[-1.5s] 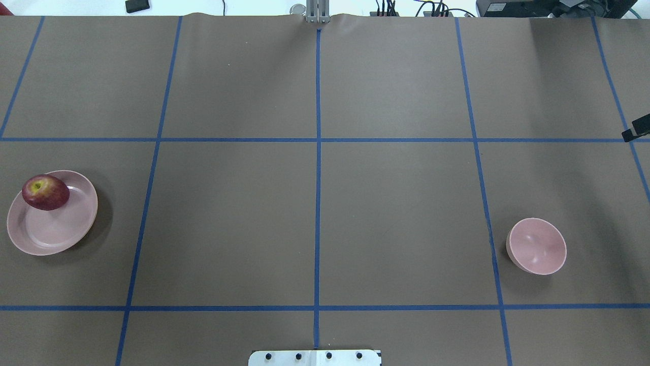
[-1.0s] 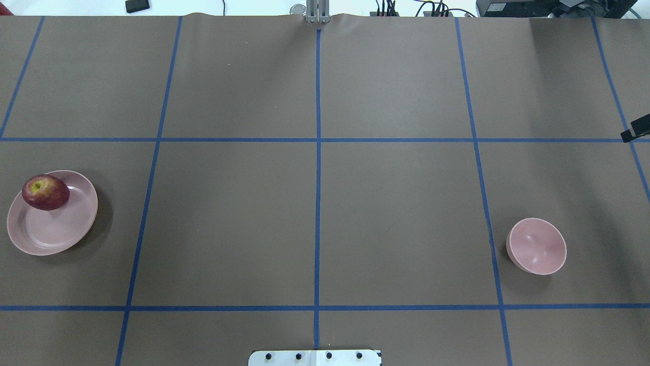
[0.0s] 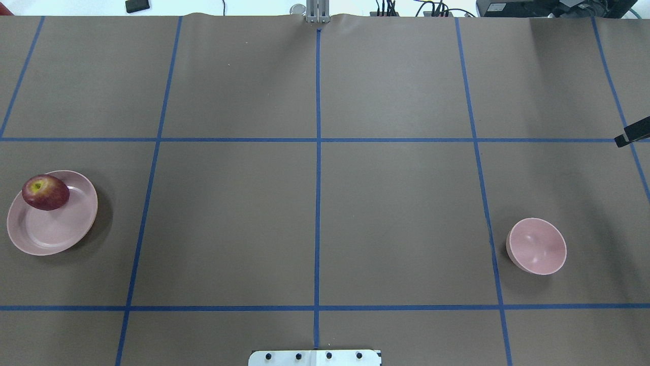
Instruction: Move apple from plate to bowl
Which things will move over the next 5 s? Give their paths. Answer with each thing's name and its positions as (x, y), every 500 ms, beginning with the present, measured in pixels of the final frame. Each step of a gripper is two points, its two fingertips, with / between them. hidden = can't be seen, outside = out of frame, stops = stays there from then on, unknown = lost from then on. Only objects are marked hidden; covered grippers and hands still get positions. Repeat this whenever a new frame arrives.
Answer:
small pink bowl: (536, 246) (536, 246) (536, 246) (536, 246) (536, 246) (536, 246) (536, 246) (536, 246) (538, 248) (541, 250) (492, 205)
robot's right gripper: (619, 143)/outside (617, 145)/outside (615, 146)/(649, 139) (614, 146)/(648, 139) (605, 152)/(639, 144) (607, 164)/(641, 156) (568, 201)/(601, 196) (546, 236)/(579, 230) (554, 250)/(576, 246) (560, 248)/(562, 247) (504, 192)/(505, 192)

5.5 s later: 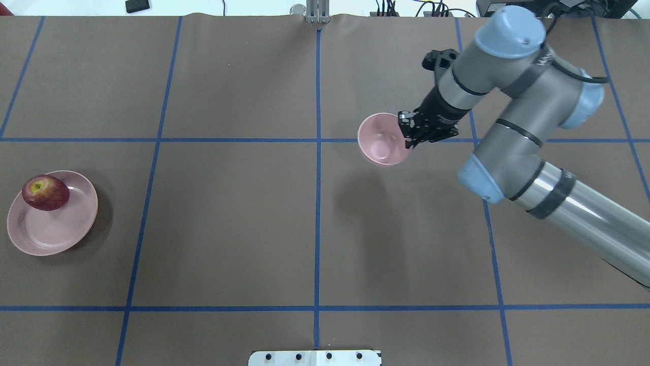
small pink bowl: (385, 139) (327, 137) (317, 142) stops
red apple: (46, 192) (46, 192) (46, 192) (46, 192) (46, 192) (46, 192) (45, 192) (45, 191) (46, 190) (53, 187) (71, 175)
robot's left gripper: outside outside outside outside/(12, 170) outside/(34, 180) (12, 184)/(48, 192) (17, 187)/(53, 196) (22, 184)/(58, 192) (26, 186)/(61, 194) (37, 185)/(66, 192) (55, 174)/(85, 179)
robot's right gripper: (407, 146)/(408, 146) (346, 143)/(347, 144) (337, 148)/(344, 149) (358, 127)/(391, 138) (410, 125)/(445, 136) (419, 128)/(454, 139) (424, 128)/(459, 139) (427, 129)/(462, 140) (430, 130)/(465, 141) (433, 129)/(468, 140) (467, 136)/(502, 146)

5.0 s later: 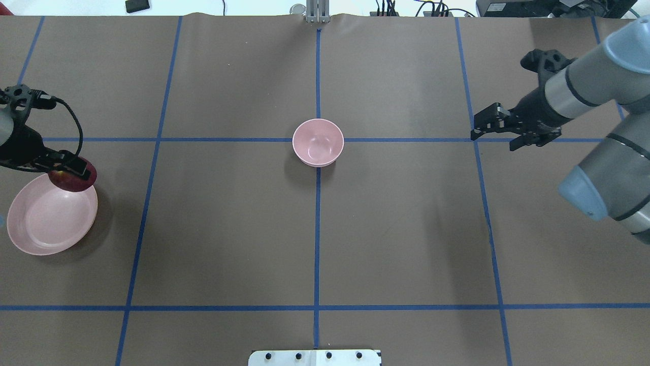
red apple: (72, 174) (141, 146) (242, 142) (315, 122) (323, 128) (322, 133) (321, 137) (320, 141) stops
robot's left gripper: (58, 172)/(88, 176) (126, 144)/(159, 143) (225, 140)/(261, 139) (301, 120)/(334, 117) (306, 128)/(337, 126) (305, 133)/(336, 132) (305, 136)/(336, 135) (303, 137)/(340, 136) (293, 135)/(331, 134) (154, 138)/(197, 147) outside/(22, 137)
robot's right gripper: (473, 137)/(508, 147) (566, 154)/(602, 155) (588, 162)/(624, 161) stops

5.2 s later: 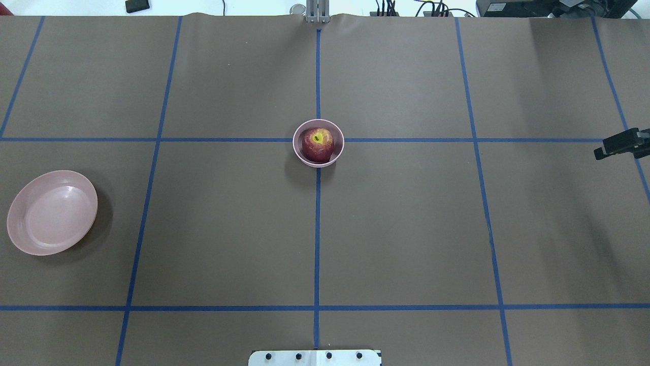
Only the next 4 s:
robot's right gripper: (597, 156)/(633, 155) (613, 149)/(649, 146) (617, 154)/outside stops

